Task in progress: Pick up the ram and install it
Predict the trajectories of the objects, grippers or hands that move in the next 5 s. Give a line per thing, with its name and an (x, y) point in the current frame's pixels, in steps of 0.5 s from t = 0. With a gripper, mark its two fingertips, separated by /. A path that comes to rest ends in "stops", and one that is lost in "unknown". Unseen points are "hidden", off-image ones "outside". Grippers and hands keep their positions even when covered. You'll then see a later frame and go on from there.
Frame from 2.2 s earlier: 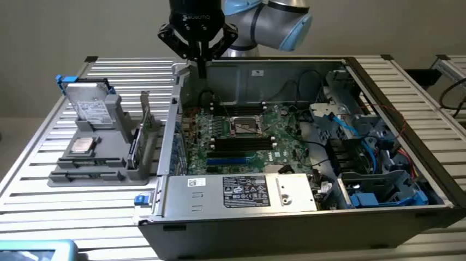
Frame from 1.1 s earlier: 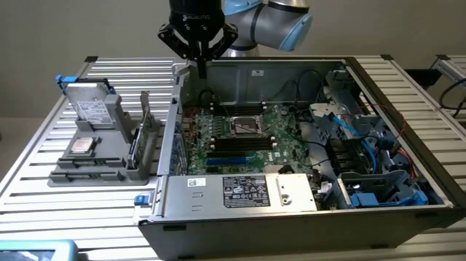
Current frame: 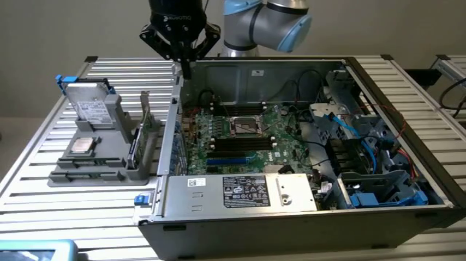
gripper: (189, 77)/(188, 77) (178, 78)/(178, 78) (168, 79)/(168, 79) (158, 80)/(158, 80) (150, 82)/(150, 82) (143, 87)/(143, 87) (138, 92)/(137, 92) (130, 96)/(129, 96) (120, 99)/(120, 99) (109, 102)/(109, 102) (100, 104)/(99, 104)

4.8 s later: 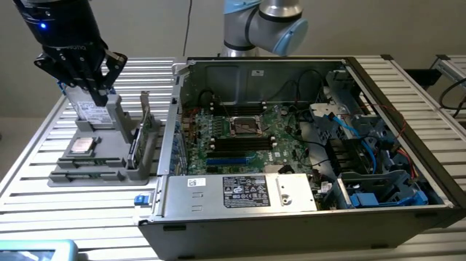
gripper: (104, 103)/(103, 103) (95, 105)/(95, 105) (88, 107)/(88, 107) (82, 108)/(81, 108) (76, 109)/(75, 109) (71, 110)/(70, 110) (68, 111)/(68, 111) stops

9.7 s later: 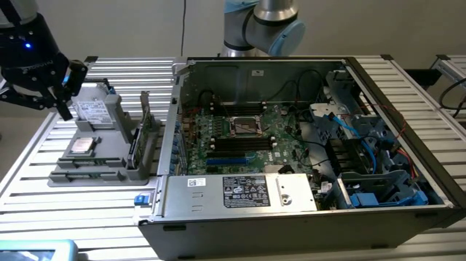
gripper: (67, 117)/(66, 118) (67, 119)/(67, 119) (68, 120)/(67, 120) (68, 122)/(68, 122) (68, 122)/(68, 123) (69, 123)/(68, 123) (69, 124)/(69, 124) (70, 124)/(69, 124) (70, 124)/(70, 124) (71, 124)/(70, 124) (73, 121)/(67, 128)

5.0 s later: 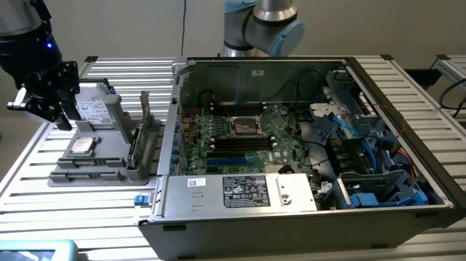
gripper: (73, 121)/(67, 128) (74, 120)/(66, 130) (74, 121)/(66, 132) (75, 123)/(66, 137) (76, 128)/(68, 142) (78, 132)/(70, 145) (80, 136)/(72, 149) (81, 140)/(73, 153) (82, 144)/(75, 158) (84, 148)/(76, 162) (86, 152)/(79, 165)

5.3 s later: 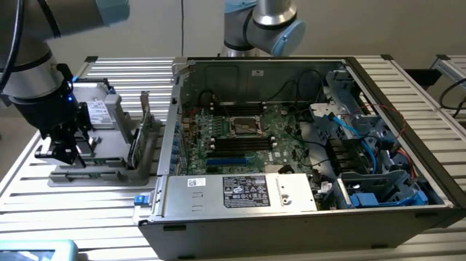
gripper: (87, 154)/(80, 167) (89, 157)/(82, 171) (91, 160)/(84, 173) (92, 162)/(86, 175) (93, 163)/(87, 177) (94, 164)/(88, 178) (95, 166)/(88, 179) stops

